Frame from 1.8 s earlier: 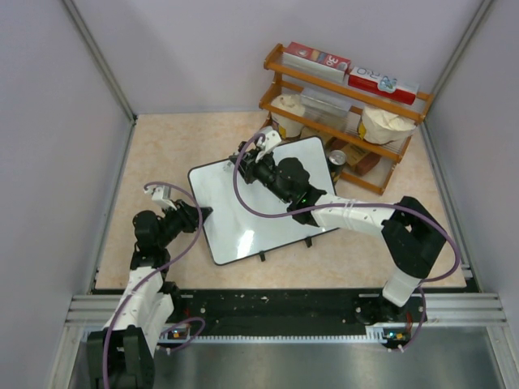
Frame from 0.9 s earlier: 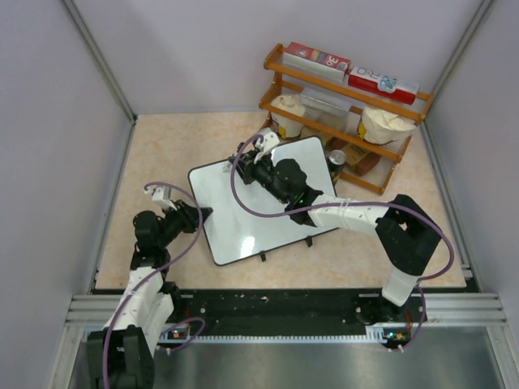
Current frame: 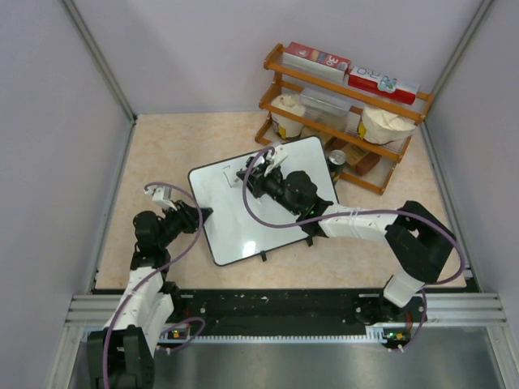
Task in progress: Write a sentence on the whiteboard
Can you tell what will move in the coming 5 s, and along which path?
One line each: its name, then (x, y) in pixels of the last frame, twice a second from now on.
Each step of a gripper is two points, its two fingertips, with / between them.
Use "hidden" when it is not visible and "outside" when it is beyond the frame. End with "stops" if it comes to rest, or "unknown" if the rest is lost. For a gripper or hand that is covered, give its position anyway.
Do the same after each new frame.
marker pen: (246, 172) (246, 170) (243, 165) (243, 162) (246, 160) (250, 163) (254, 161) stops
robot's right gripper: (238, 172)/(239, 171) (239, 169)/(239, 168) (236, 161)/(237, 160) (236, 161)/(237, 161) (240, 158)/(241, 157) (245, 160)/(246, 160) (249, 156)/(250, 156) (248, 160)/(249, 159) (246, 165)/(246, 164) (247, 164)/(248, 163) (249, 159)/(249, 158)

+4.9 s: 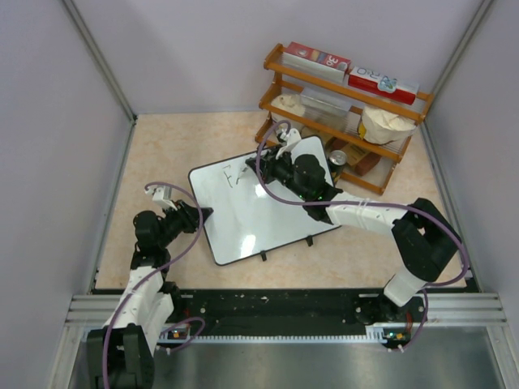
marker pen: (255, 161) (255, 161) (257, 163) (260, 161) (261, 160) (260, 157) (259, 157) (262, 162) (265, 164) (261, 147) (261, 152)
robot's right gripper: (248, 159)/(249, 159) (249, 159)/(250, 158) (250, 162)/(251, 162) (253, 158)/(254, 158) (253, 158)/(254, 158) (253, 154)/(254, 153) (253, 155)/(254, 155) (256, 160)/(257, 160) (258, 163)/(259, 162) (252, 145)/(253, 145) (253, 151)/(254, 151)

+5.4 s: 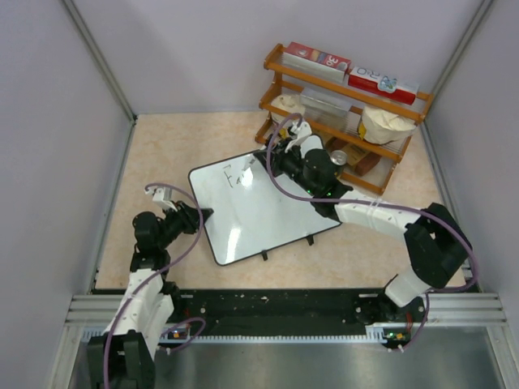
marker pen: (264, 153) (260, 165) (258, 172) (258, 163) (259, 164) (262, 163) (263, 163) (265, 162) (269, 160) stops
black and yellow drink can: (335, 165) (335, 165) (335, 165) (336, 165) (348, 174) (362, 200) stops
robot's left gripper: (206, 209)/(211, 209) (190, 202)/(208, 202) (187, 201)/(206, 198) (198, 195)/(210, 195) (207, 196)/(210, 196) stops
robot's right gripper: (256, 151)/(257, 151) (258, 151)/(260, 150) (250, 166)/(251, 165) (251, 163)/(252, 162) (253, 161)/(254, 161) (257, 160)/(258, 160) (258, 160)/(259, 160) (259, 160)/(260, 160) (265, 158)/(266, 158) (264, 154)/(265, 154) (262, 156)/(263, 155)

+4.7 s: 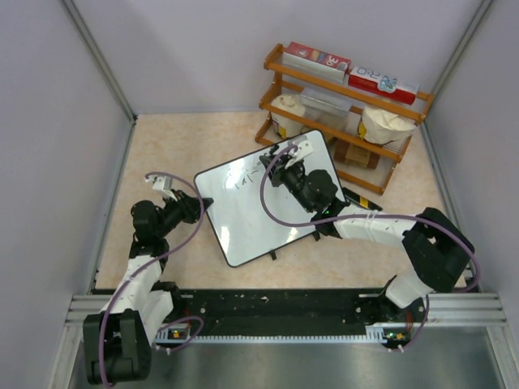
marker pen: (268, 157) (269, 161) (271, 164) (273, 164) (275, 156) (275, 155) (276, 155) (277, 156) (277, 156) (278, 156) (281, 157)
robot's right gripper: (262, 155)/(263, 154) (262, 156)/(263, 156) (266, 164)/(267, 163) (269, 163)/(270, 163) (271, 155)/(272, 155) (269, 146)/(270, 146) (271, 152)/(272, 152) (274, 161)/(275, 160) (272, 156)/(273, 155) (272, 153)/(273, 152) (275, 151)/(276, 151)

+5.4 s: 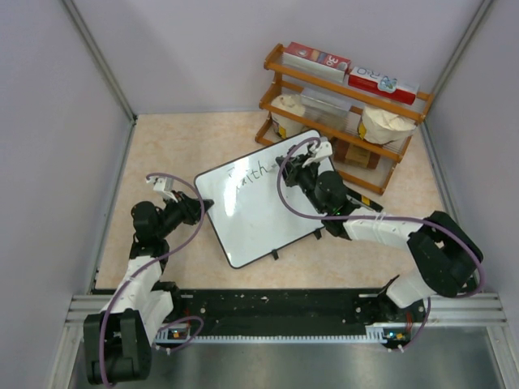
marker pen: (284, 158) (293, 158) (302, 157) (311, 157) (309, 157) (306, 151) (297, 143) (296, 147) (296, 149) (298, 144) (298, 143)
robot's right gripper: (279, 157)/(280, 157) (286, 161)/(287, 161) (303, 155)/(304, 155) (306, 155)/(307, 155) (305, 156)/(306, 156) (300, 148)/(301, 148) (290, 141)/(291, 140) (288, 142)/(289, 142) (292, 149)/(293, 149) (293, 148)/(294, 148) (287, 133)/(288, 133)

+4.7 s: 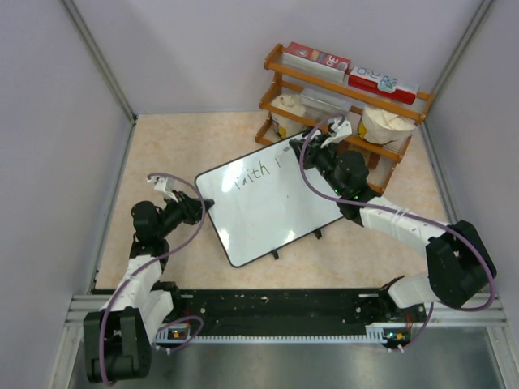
marker pen: (298, 142) (298, 143) (298, 145) (299, 144) (300, 149) (300, 148) (300, 144) (300, 142) (305, 142) (311, 142) (314, 143)
robot's right gripper: (292, 140)/(293, 140) (288, 140)/(289, 140) (291, 142)/(292, 142) (296, 140)/(297, 140) (295, 146)/(295, 145) (296, 149)/(297, 149) (292, 140)/(293, 140) (296, 141)/(297, 141) (300, 146)/(300, 146) (305, 146)/(306, 145) (309, 144)/(310, 143)

